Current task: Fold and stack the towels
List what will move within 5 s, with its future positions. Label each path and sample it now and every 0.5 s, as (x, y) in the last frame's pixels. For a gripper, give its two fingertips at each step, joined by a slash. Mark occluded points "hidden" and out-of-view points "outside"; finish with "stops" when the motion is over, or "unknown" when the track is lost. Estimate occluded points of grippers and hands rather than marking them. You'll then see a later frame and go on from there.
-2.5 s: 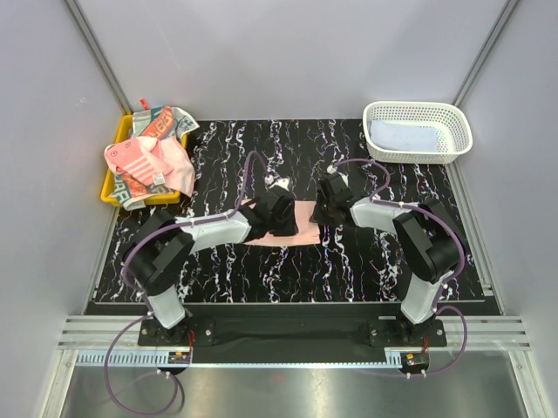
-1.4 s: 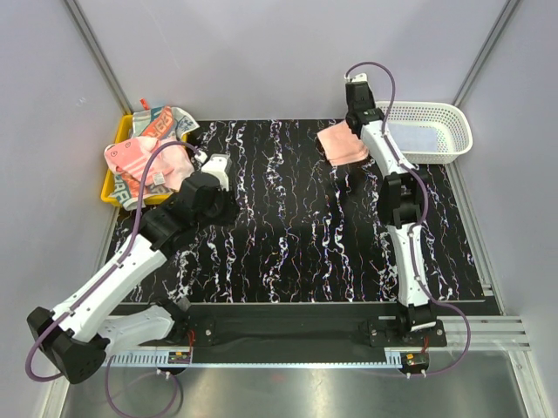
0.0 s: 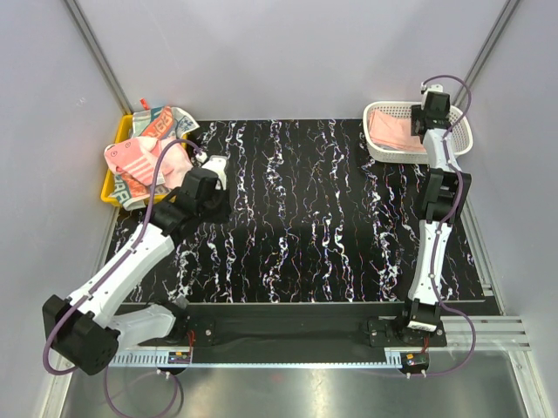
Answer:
pink rabbit towel: (152, 163) (152, 163) (152, 163) (152, 163) (152, 163) (189, 163) (250, 202) (276, 232) stops
robot's left gripper: (224, 209)/(229, 210) (211, 194)/(222, 193) (149, 169)/(165, 157) (148, 152)/(152, 149) (148, 159)/(151, 157) (171, 125)/(171, 125) (266, 234)/(266, 234) (251, 225)/(270, 223) (242, 179)/(259, 177) (247, 183)/(261, 181) (252, 192)/(252, 192)
robot's right gripper: (420, 127)/(440, 126) (416, 108)/(443, 117) (309, 151)/(334, 154) (301, 163)/(326, 166) (301, 165)/(325, 167) (304, 160)/(329, 163) (317, 159)/(344, 163) (311, 186)/(334, 190) (301, 203)/(322, 210) (303, 206)/(311, 209) (305, 180)/(306, 180)

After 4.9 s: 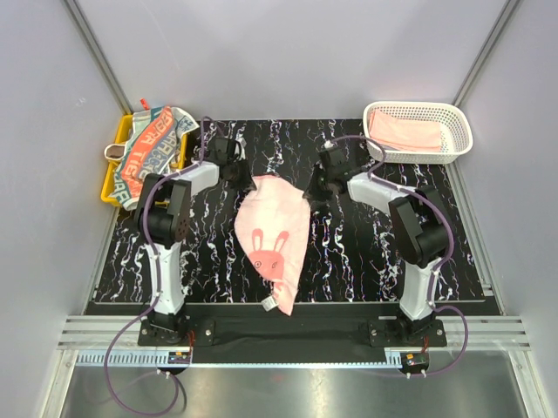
pink rabbit towel: (274, 232) (285, 238) (290, 242) (291, 243) (291, 243) (291, 242) (292, 238) (292, 237) (292, 234) (291, 228) (291, 202)
robot's left gripper: (255, 188)/(255, 188) (241, 211)/(241, 211) (243, 233)/(243, 233) (242, 234)/(242, 234) (241, 233)/(241, 233) (234, 226)/(246, 221) (230, 211)/(242, 205) (240, 217)/(251, 212) (245, 214)/(245, 214) (241, 197)/(241, 197) (227, 167)/(227, 167)
robot's right gripper: (304, 196)/(305, 196) (303, 209)/(304, 209) (297, 221)/(308, 220) (297, 204)/(307, 204) (299, 212)/(303, 212) (305, 205)/(305, 205) (307, 193)/(308, 193) (309, 192)/(309, 192) (309, 192)/(310, 192) (310, 182)/(310, 182) (325, 149)/(325, 148)

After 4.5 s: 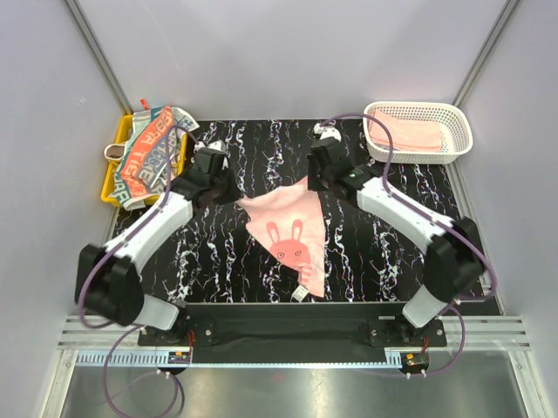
pink rabbit towel: (291, 228) (289, 202) (274, 194) (287, 195) (286, 184) (287, 185) (289, 200) (289, 203) (290, 206) stops
robot's left gripper: (241, 195)/(241, 195) (224, 166)/(224, 166) (210, 156)/(210, 156) (225, 138)/(225, 138) (245, 122)/(245, 122) (245, 149)/(245, 149) (253, 186)/(253, 186) (253, 203)/(253, 203) (253, 210)/(253, 210) (251, 204)/(251, 204) (250, 220)/(253, 220)
robot's right gripper: (310, 180)/(310, 180) (328, 147)/(328, 147) (344, 149)/(344, 149) (327, 128)/(327, 128) (319, 123)/(320, 123) (317, 144)/(317, 144) (319, 177)/(319, 177) (320, 193)/(320, 193) (322, 202)/(323, 202) (324, 192)/(324, 192) (322, 215)/(325, 216)

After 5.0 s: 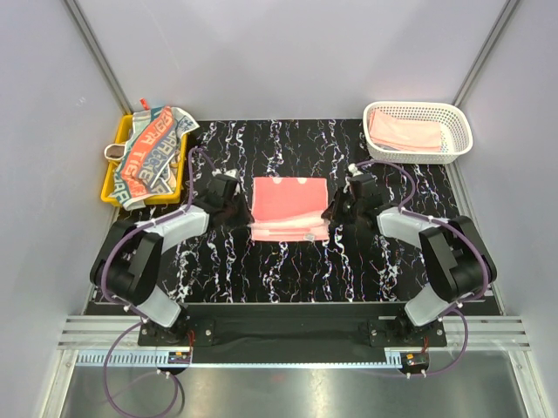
robot's left gripper: (250, 221)/(253, 220) (251, 213)/(260, 211) (258, 215)/(266, 213) (258, 224)/(266, 223) (254, 196)/(263, 194) (253, 180)/(261, 178) (252, 181)/(261, 179) (254, 178)/(261, 177) (257, 175)/(259, 175) (257, 171)/(257, 171) (255, 166)/(255, 166)
robot's right gripper: (322, 215)/(325, 216) (321, 204)/(328, 205) (314, 209)/(321, 210) (319, 218)/(325, 219) (320, 200)/(326, 202) (321, 180)/(328, 182) (321, 180)/(328, 181) (323, 175)/(330, 177) (325, 173)/(326, 173) (326, 172)/(326, 172) (328, 167)/(328, 167)

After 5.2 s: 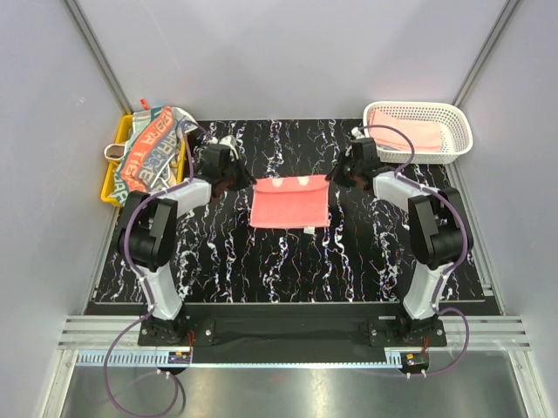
pink rabbit towel: (290, 202) (290, 208) (289, 211) (289, 212) (289, 212) (289, 212) (289, 212) (291, 210) (300, 197) (322, 172) (351, 136)
robot's left gripper: (255, 181)/(255, 181) (255, 195)/(255, 195) (252, 204)/(252, 204) (247, 215)/(252, 214) (262, 199)/(265, 198) (258, 222)/(260, 222) (258, 222)/(260, 222) (258, 223)/(260, 223) (261, 207)/(264, 206) (239, 195)/(243, 195) (216, 209)/(221, 209)
robot's right gripper: (327, 178)/(327, 178) (325, 201)/(325, 201) (325, 210)/(325, 210) (326, 215)/(331, 217) (319, 203)/(324, 205) (321, 224)/(327, 225) (317, 210)/(333, 213) (317, 212)/(327, 214) (326, 209)/(326, 209) (348, 154)/(348, 154) (382, 113)/(382, 113)

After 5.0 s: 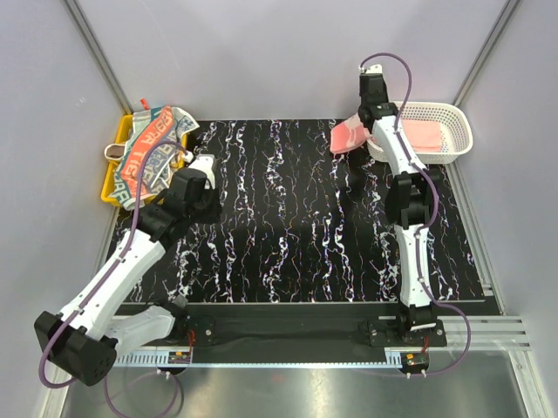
pink rabbit towel: (353, 133) (371, 119) (392, 124) (405, 126) stops
teal and orange lettered towel: (150, 155) (150, 155) (150, 155) (150, 155) (152, 154) (155, 152) (156, 152) (156, 152) (158, 152) (161, 152) (164, 152)
robot's left gripper: (215, 209)/(220, 209) (211, 212)/(216, 212) (213, 213)/(218, 213) (211, 212)/(216, 213) (181, 174)/(197, 169) (140, 172)/(153, 161) (146, 174)/(154, 167) (152, 171)/(154, 170) (146, 157)/(148, 156) (150, 154)/(150, 154) (166, 126)/(166, 126)
robot's right gripper: (384, 111)/(384, 111) (410, 108)/(411, 108) (428, 110)/(436, 109) (410, 116)/(436, 121) (326, 128)/(353, 133) (288, 209)/(313, 210) stops

